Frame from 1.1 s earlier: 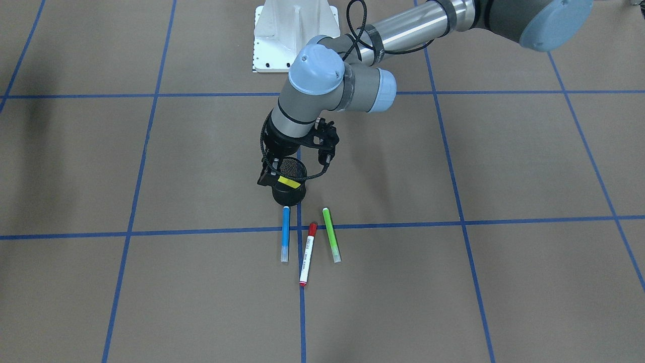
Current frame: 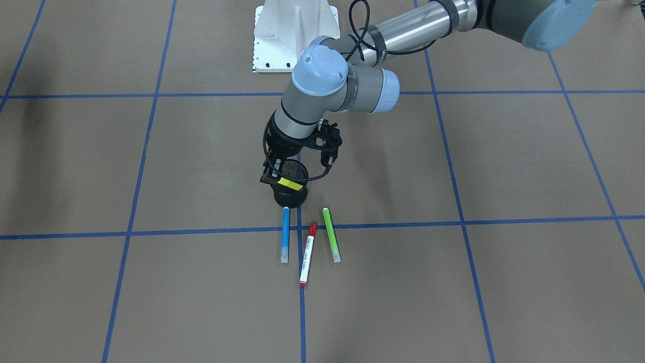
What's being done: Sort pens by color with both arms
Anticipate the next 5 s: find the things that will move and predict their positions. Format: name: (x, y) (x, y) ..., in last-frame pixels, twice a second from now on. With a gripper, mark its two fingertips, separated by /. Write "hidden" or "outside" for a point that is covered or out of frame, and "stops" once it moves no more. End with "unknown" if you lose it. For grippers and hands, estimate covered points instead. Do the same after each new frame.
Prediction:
yellow highlighter pen: (287, 183) (288, 183) (291, 177) (297, 176) (311, 191) (325, 206) (335, 221) (343, 236) (351, 250) stops
robot's left gripper: (267, 170)/(264, 181) (267, 172)/(265, 177) (263, 162)/(262, 168) (271, 157)/(269, 163) (286, 162)/(282, 166) (316, 181)/(309, 183) (342, 201)/(336, 202) (346, 219)/(340, 221) (354, 221)/(337, 224) (379, 201)/(341, 201) (459, 198)/(416, 197)

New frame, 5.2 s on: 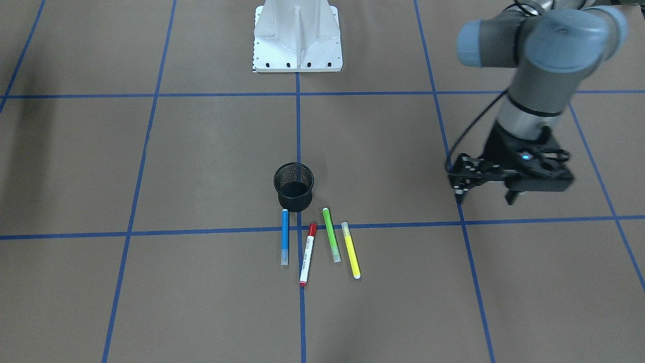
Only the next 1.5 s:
robot's left gripper: (530, 205)/(483, 203) outside/(612, 216) outside outside

